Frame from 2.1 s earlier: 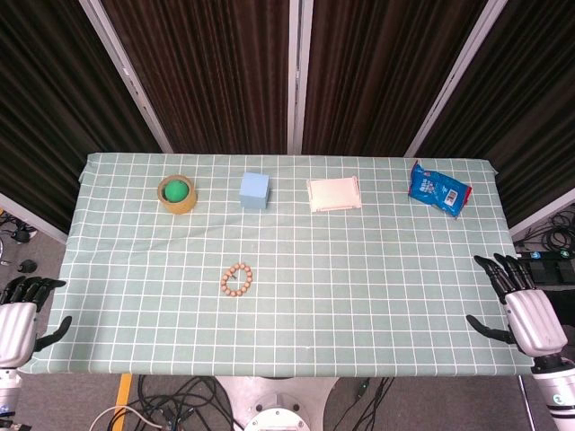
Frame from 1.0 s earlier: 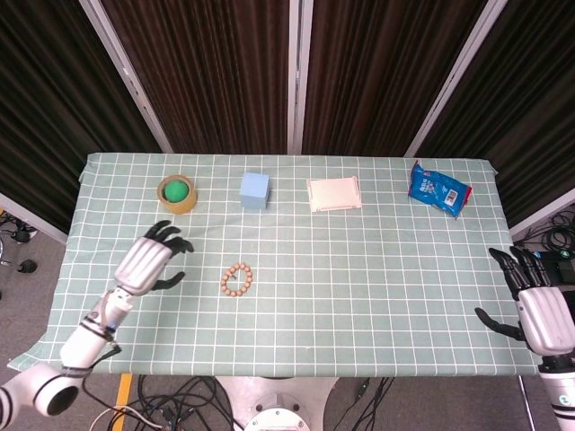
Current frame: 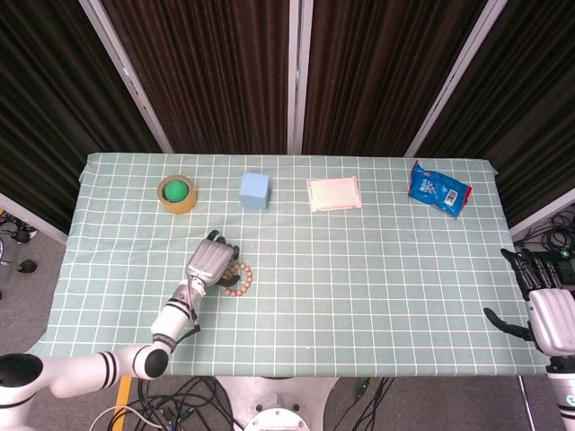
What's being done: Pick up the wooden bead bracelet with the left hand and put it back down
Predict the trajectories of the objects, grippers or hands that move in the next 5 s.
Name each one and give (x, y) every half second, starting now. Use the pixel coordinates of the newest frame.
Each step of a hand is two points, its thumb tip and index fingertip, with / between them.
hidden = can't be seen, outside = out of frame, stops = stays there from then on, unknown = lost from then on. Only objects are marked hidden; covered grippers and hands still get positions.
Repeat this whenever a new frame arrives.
wooden bead bracelet: (236, 279) (236, 279) (233, 279) (229, 277) (229, 271) (230, 259) (228, 255) (224, 262) (220, 265) (218, 257) (218, 254)
left robot hand: (239, 277)/(236, 259) (237, 278)/(234, 260) (233, 276)/(232, 262) (228, 272)/(231, 262) (227, 267)/(229, 263) (224, 249)/(231, 259) (216, 235)/(229, 252) (215, 237)/(226, 257) (212, 237)/(224, 260) (210, 236)/(222, 255) (212, 240)/(222, 252)
right robot hand: (484, 309)/(501, 250) (487, 308)/(505, 249) (490, 309)/(510, 249) (493, 310)/(514, 251) (494, 311)/(515, 252) (491, 311)/(512, 251) (491, 311)/(511, 251) (491, 311)/(513, 251) (492, 309)/(513, 250) (493, 306)/(515, 246) (493, 304)/(515, 243)

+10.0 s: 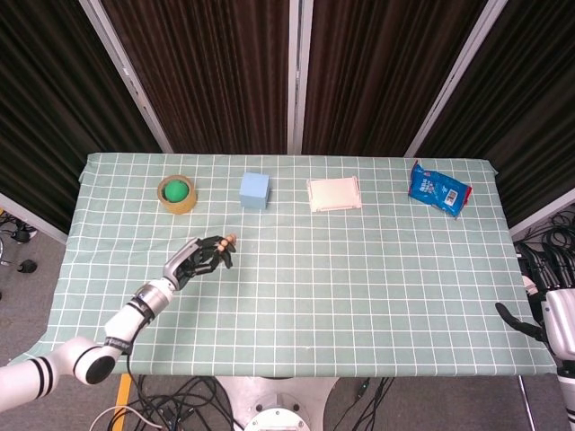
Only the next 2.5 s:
wooden bead bracelet: (226, 246) (225, 244) (222, 253) (218, 253) (220, 262) (218, 271)
left robot hand: (222, 238)/(233, 249) (222, 233)/(235, 242) (219, 240)/(228, 252) (215, 244)/(223, 252) (194, 258)/(197, 245) (127, 253)/(124, 222)
right robot hand: (496, 304)/(517, 243) (496, 304)/(517, 243) (493, 304)/(516, 243) (491, 303)/(513, 244) (486, 304)/(505, 244) (482, 304)/(498, 243)

